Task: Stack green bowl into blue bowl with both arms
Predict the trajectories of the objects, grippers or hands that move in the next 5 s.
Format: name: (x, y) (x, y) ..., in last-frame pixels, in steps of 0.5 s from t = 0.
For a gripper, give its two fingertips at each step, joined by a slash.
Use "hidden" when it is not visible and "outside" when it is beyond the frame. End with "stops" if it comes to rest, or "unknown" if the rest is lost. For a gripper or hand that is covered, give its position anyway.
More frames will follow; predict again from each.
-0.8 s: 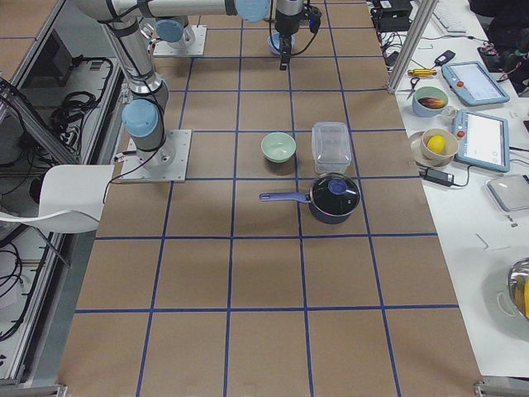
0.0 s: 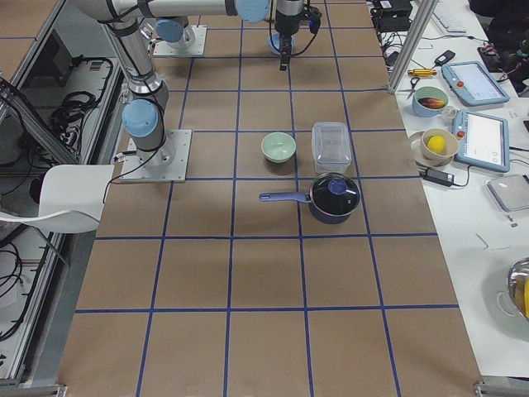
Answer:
green bowl: (279, 147) (279, 147) (279, 147) (279, 147) (279, 147) (279, 147) (277, 147) (277, 143) (285, 125) (290, 97) (293, 70)
blue bowl: (281, 44) hidden hidden hidden (295, 52) (292, 70) (291, 82) (290, 84) hidden hidden (290, 84)
left gripper: (283, 70)/(284, 65) (286, 97)/(288, 92) (290, 124)/(292, 118) (288, 146)/(290, 140) (280, 161)/(282, 156) (278, 163)/(280, 158) (276, 164)/(278, 159) (278, 158)/(278, 155) (288, 141)/(288, 138) (295, 111)/(295, 108) (300, 80)/(300, 78)
right gripper: (282, 52)/(282, 47) (282, 52)/(282, 47) (282, 51)/(282, 48) (287, 54)/(287, 51) (297, 62)/(297, 59) (295, 79)/(295, 76) (294, 90)/(294, 87) (297, 84)/(297, 79) (305, 49)/(305, 44) outside outside

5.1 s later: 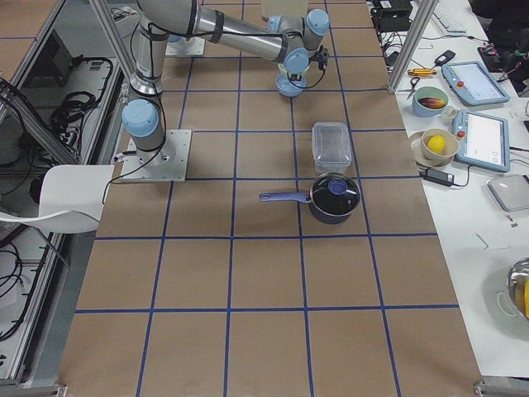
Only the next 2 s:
green bowl: (293, 67) (292, 71) (291, 76) (290, 80) (290, 82)
left gripper: (301, 77)/(301, 74) (300, 80)/(301, 77) (299, 83)/(300, 79) (298, 86)/(300, 81) (284, 77)/(286, 72)

